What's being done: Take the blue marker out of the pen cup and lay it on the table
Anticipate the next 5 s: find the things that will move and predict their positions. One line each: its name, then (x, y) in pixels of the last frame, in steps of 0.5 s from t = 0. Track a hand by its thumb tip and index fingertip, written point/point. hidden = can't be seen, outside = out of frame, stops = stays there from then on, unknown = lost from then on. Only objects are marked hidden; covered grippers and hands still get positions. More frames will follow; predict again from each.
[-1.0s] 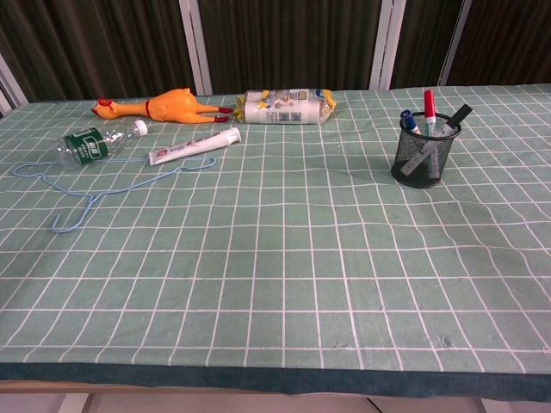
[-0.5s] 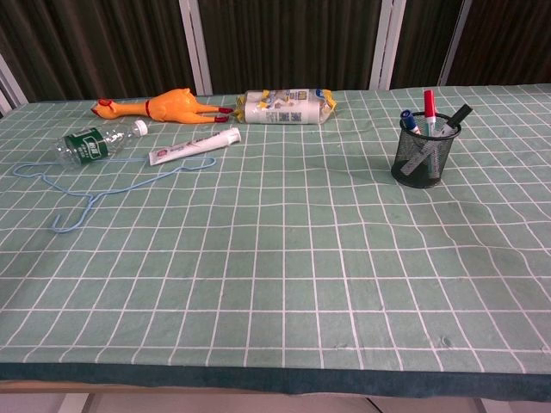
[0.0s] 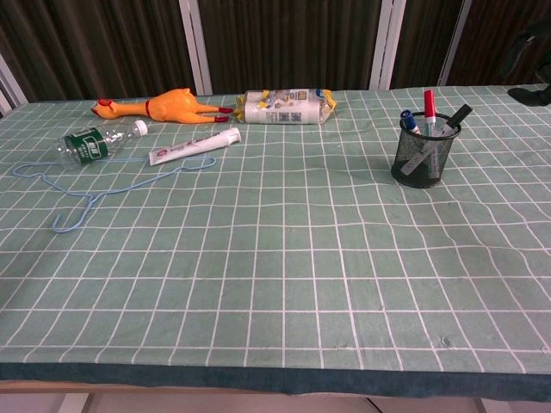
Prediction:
blue whiteboard marker: (421, 145) (421, 145) (421, 145) (421, 145) (422, 145) (425, 145) (423, 128) (398, 82) (412, 130) (442, 189) (445, 208)
robot hand: (510, 92)/(504, 74) (456, 106)/(451, 89) (423, 118)/(420, 104) (414, 125)/(412, 111) (411, 129)/(410, 114) (414, 128)/(414, 114) (413, 111)/(413, 93) (394, 66)/(395, 49) (405, 122)/(400, 108) (421, 188)/(415, 173) (421, 214)/(409, 186)

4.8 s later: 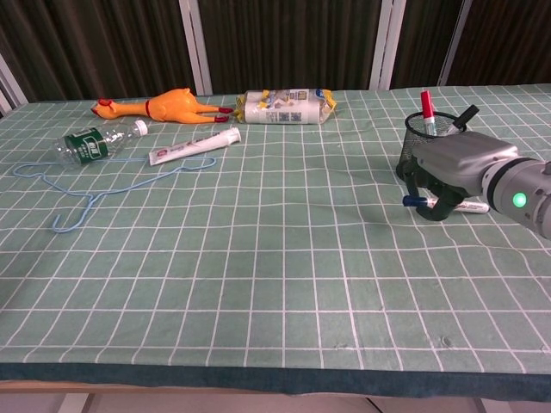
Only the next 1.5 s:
robot hand: (418, 209)/(413, 194) (425, 220)/(402, 174) (475, 160)/(461, 120) outside

